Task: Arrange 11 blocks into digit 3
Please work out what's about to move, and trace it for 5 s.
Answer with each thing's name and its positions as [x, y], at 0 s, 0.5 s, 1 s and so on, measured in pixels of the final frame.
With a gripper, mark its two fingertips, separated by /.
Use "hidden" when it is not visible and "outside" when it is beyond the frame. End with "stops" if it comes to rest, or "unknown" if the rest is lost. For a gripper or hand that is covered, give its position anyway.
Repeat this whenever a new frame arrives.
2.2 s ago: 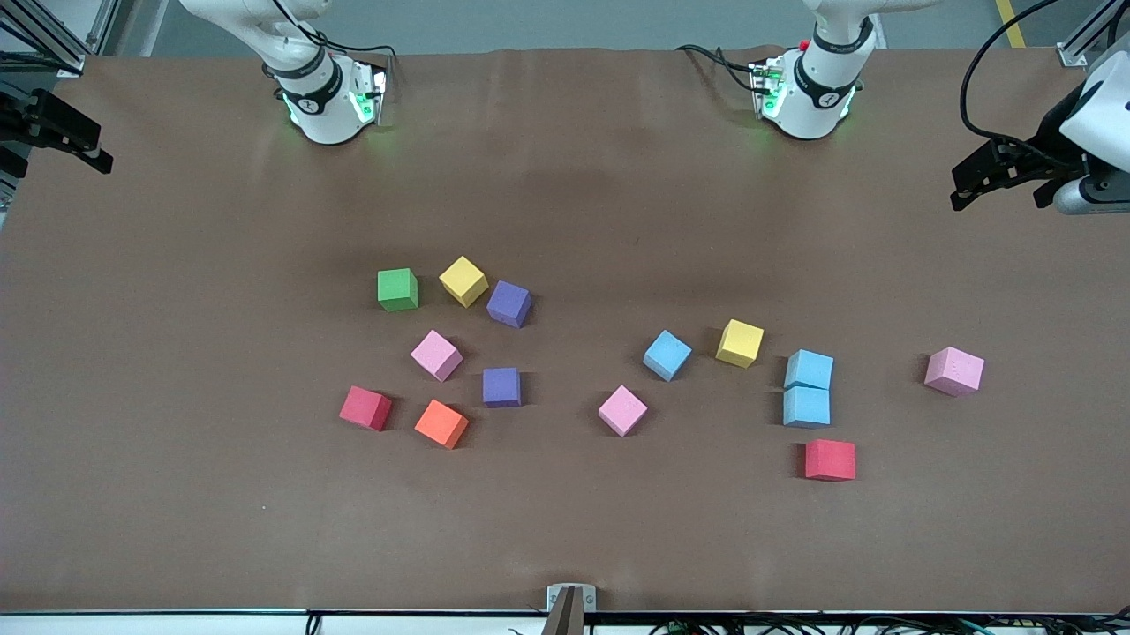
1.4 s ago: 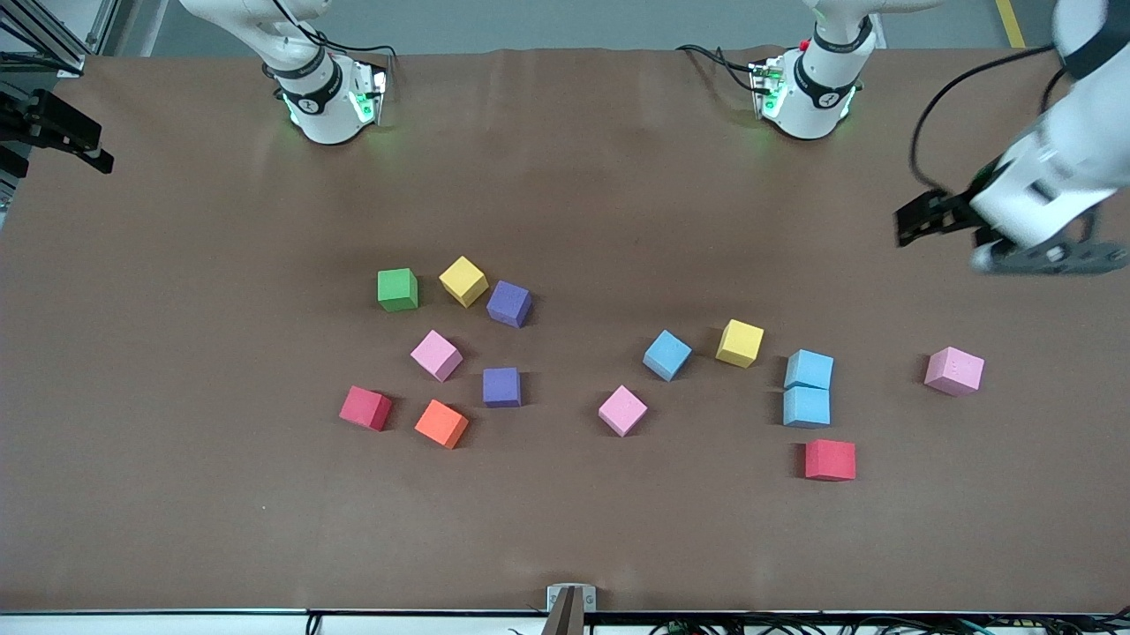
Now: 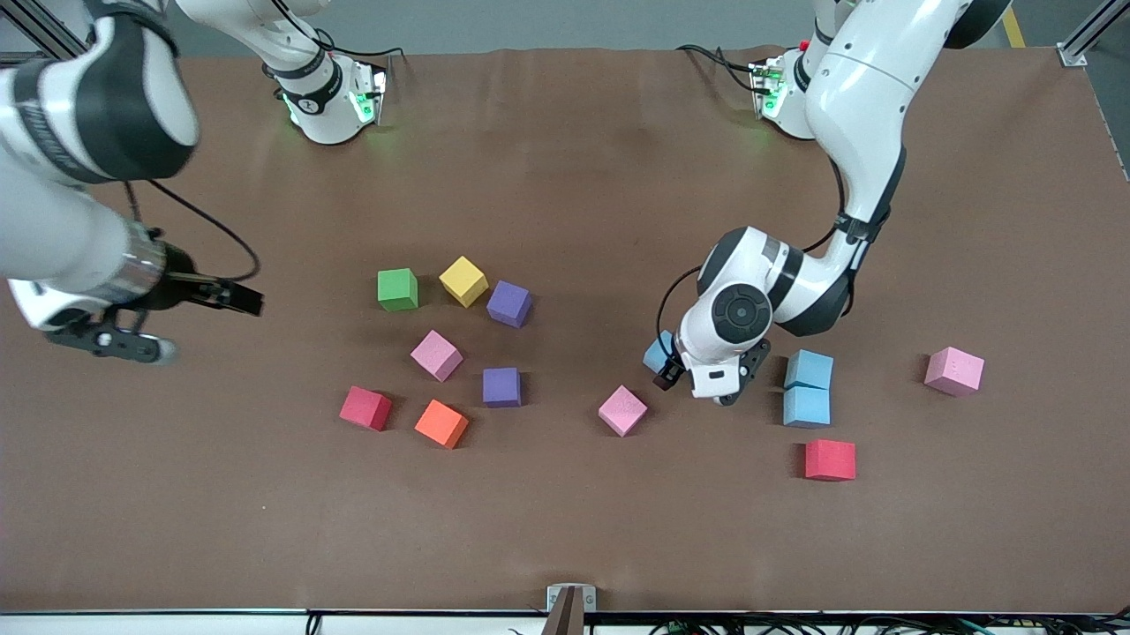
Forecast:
light blue block: [667, 355] [667, 355] hidden hidden hidden [588, 252] [577, 244] hidden hidden hidden [577, 238]
robot's left gripper: [663, 375]/[690, 336] [655, 363]/[673, 338] [615, 299]/[637, 287] [594, 270]/[618, 265] [583, 256]/[608, 254] [577, 248]/[601, 247] [564, 237]/[588, 237] [558, 238]/[597, 234] [558, 244]/[602, 238] [612, 283]/[660, 268] [714, 345]/[767, 334]
robot's right gripper: [200, 296]/[261, 310] [354, 312]/[407, 331] [461, 300]/[508, 316] [459, 304]/[503, 320] [446, 312]/[489, 330] [440, 314]/[483, 332] [442, 312]/[485, 330] [467, 303]/[510, 320] [476, 302]/[517, 318] [485, 303]/[525, 318] [496, 303]/[521, 315]

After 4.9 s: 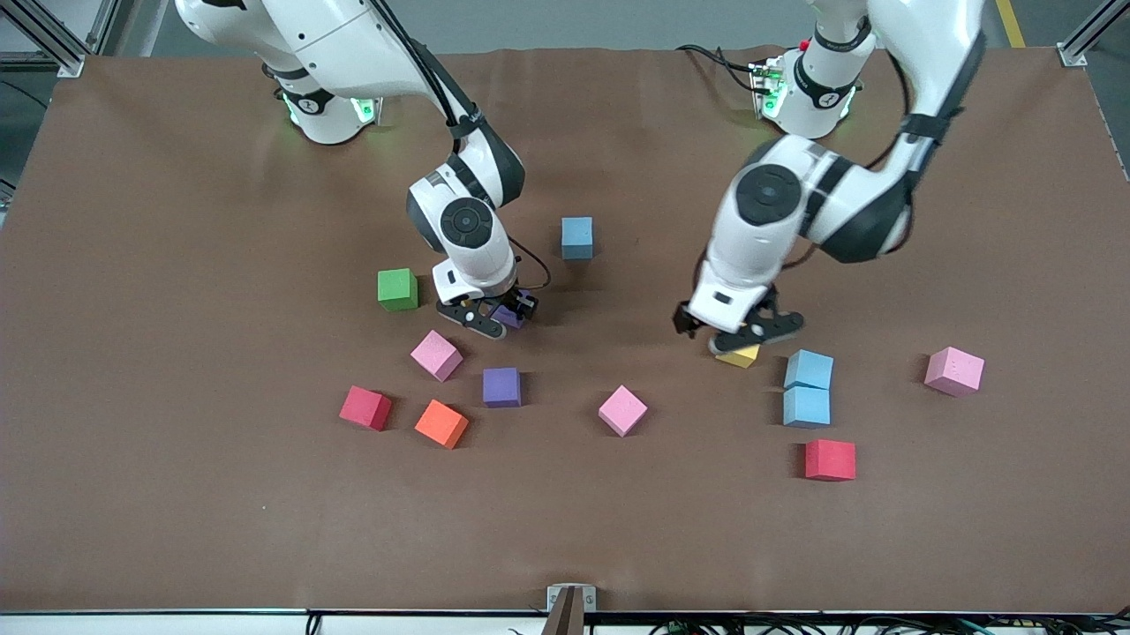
purple block: [508, 303] [511, 304] [493, 282] [498, 259] [518, 243] [527, 240] [536, 239] [540, 240] stops
yellow block: hidden hidden [463, 280] [467, 276] [480, 262] stops
yellow block: [740, 342] [740, 342] [740, 342] [740, 342] hidden hidden hidden [676, 298] [646, 281] [630, 259] [621, 247]
robot's left gripper: [689, 332]/[740, 318] [749, 362]/[803, 363] [743, 366]/[792, 379] [720, 346]/[767, 360] [712, 334]/[753, 344] [719, 336]/[748, 339] [706, 322]/[736, 316] [668, 299]/[688, 277] [636, 292]/[641, 265] [625, 273]/[622, 246] [614, 258]/[612, 232]
robot's right gripper: [494, 304]/[521, 315] [498, 299]/[518, 317] [471, 264]/[482, 290] [488, 251]/[488, 277] [514, 230]/[512, 256] [521, 229]/[521, 253] [530, 227]/[531, 251] [533, 229]/[534, 254] stops

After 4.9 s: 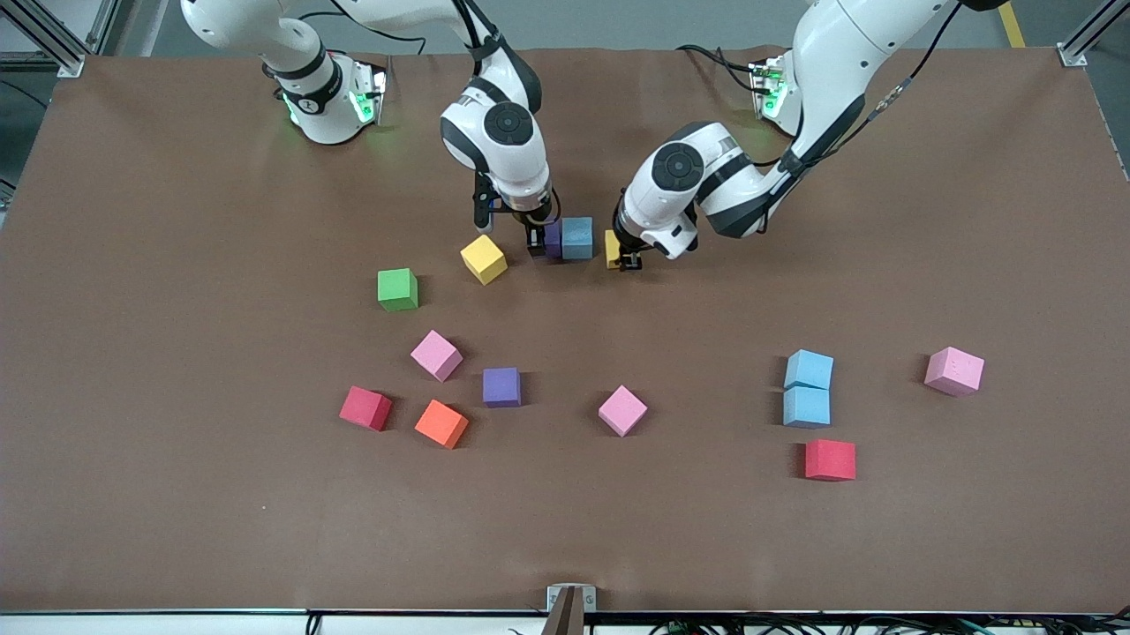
robot's left gripper: [619, 262]/[617, 236] [610, 254]/[609, 229] [607, 253]/[606, 227] [606, 253]/[604, 227] [603, 250]/[602, 226] [604, 254]/[603, 223] [603, 260]/[603, 219] [596, 257]/[596, 216] [613, 306]/[615, 259] [727, 400]/[743, 350] [838, 420]/[874, 376]
robot's right gripper: [539, 227]/[540, 251] [539, 227]/[540, 252] [540, 229]/[541, 253] [540, 229]/[541, 253] [540, 230]/[541, 254] [540, 223]/[541, 262] [537, 222]/[539, 260] [535, 219]/[538, 258] [528, 211]/[533, 251] [500, 206]/[518, 245] [454, 227]/[487, 257]

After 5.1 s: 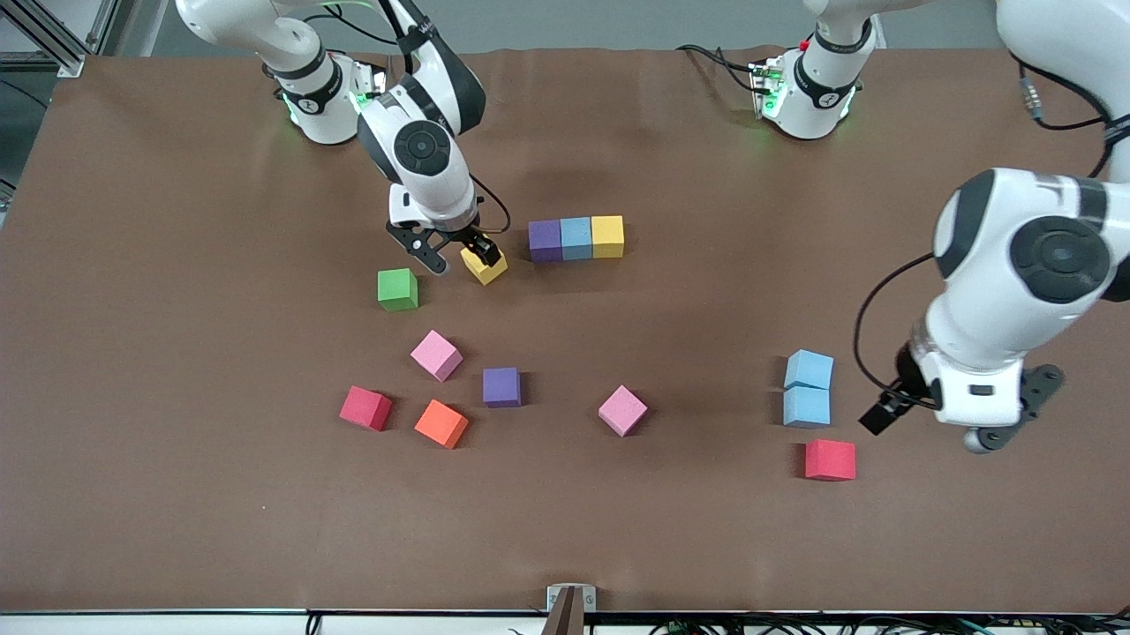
yellow block: [484, 259] [484, 259] [484, 259] [486, 259] [493, 261] [506, 269] [523, 274] [536, 274] [542, 271] stops
robot's left gripper: [871, 424]/[912, 382] [899, 420]/[946, 380] [893, 414]/[941, 375] [894, 414]/[942, 375] [895, 414]/[943, 375] [895, 414]/[943, 375] [895, 414]/[943, 375] [895, 414]/[943, 375] [911, 414]/[964, 379] [924, 408]/[982, 377] [962, 324]/[1035, 306]
robot's right gripper: [452, 231]/[486, 260] [454, 241]/[487, 268] [460, 245]/[491, 271] [468, 253]/[488, 270] [480, 257]/[502, 269] [487, 268]/[514, 272] [515, 281]/[543, 283] [523, 285]/[550, 286] [527, 284]/[553, 284] stops

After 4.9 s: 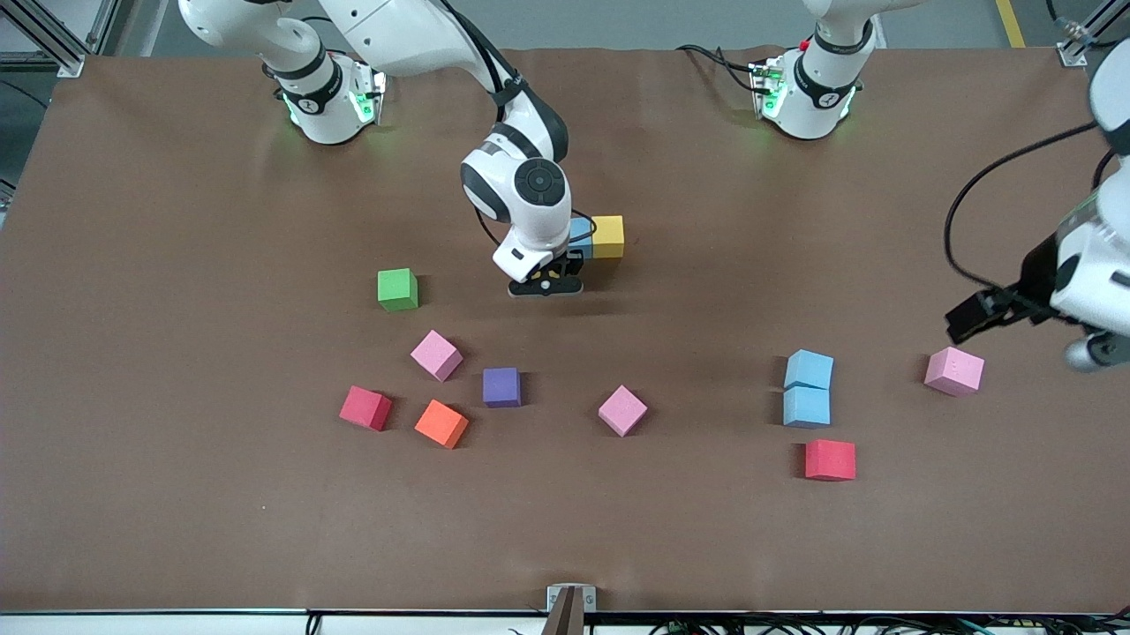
robot's left gripper: [953, 340]/[1024, 322] [980, 259]/[1062, 244] [991, 233]/[1068, 225] [958, 230]/[1035, 225] stops

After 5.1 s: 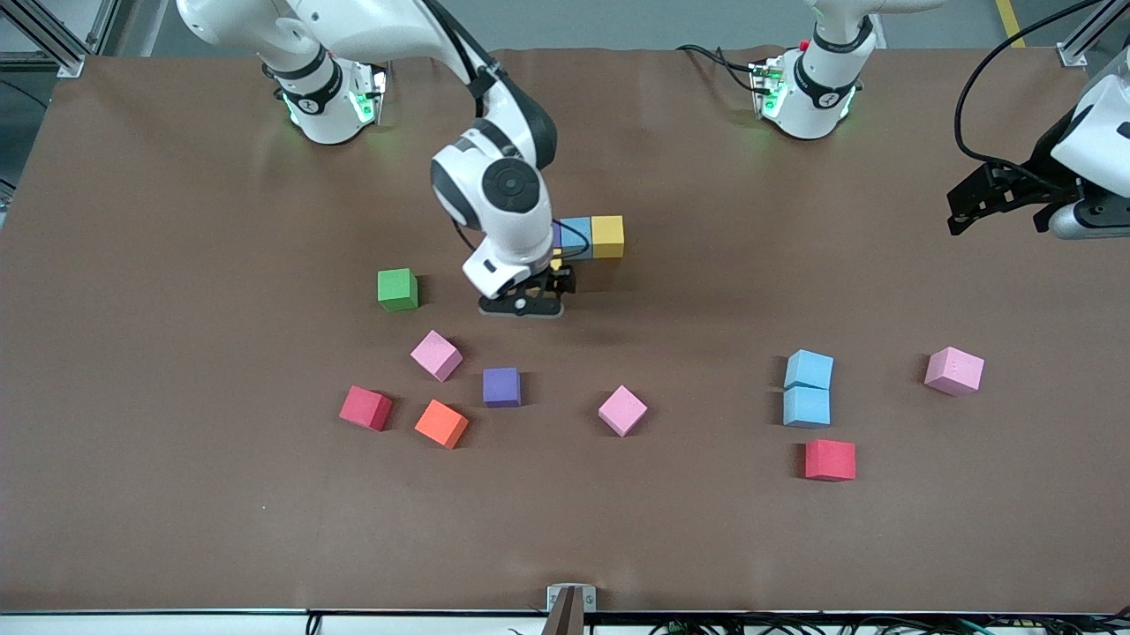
purple block: [501, 386] [501, 386] [501, 386] [501, 386] [501, 386] [503, 385] [514, 377] [531, 356] [533, 335] hidden hidden
robot's left gripper: [953, 230]/[1032, 227] [954, 230]/[1032, 227] [954, 230]/[1032, 227] [952, 233]/[1030, 230] [950, 239]/[1027, 236] [951, 256]/[1027, 252] [956, 256]/[1033, 252] [958, 256]/[1035, 252] [960, 255]/[1038, 250] [959, 255]/[1036, 251] [923, 282]/[995, 280]
robot's right gripper: [507, 294]/[556, 296] [467, 323]/[517, 330] [476, 350]/[525, 357] [467, 386]/[515, 389] [473, 389]/[521, 392] [484, 389]/[517, 391] [502, 382]/[528, 383] [520, 359]/[545, 357] [519, 332]/[543, 331] [530, 317]/[554, 317] [527, 310]/[551, 310]

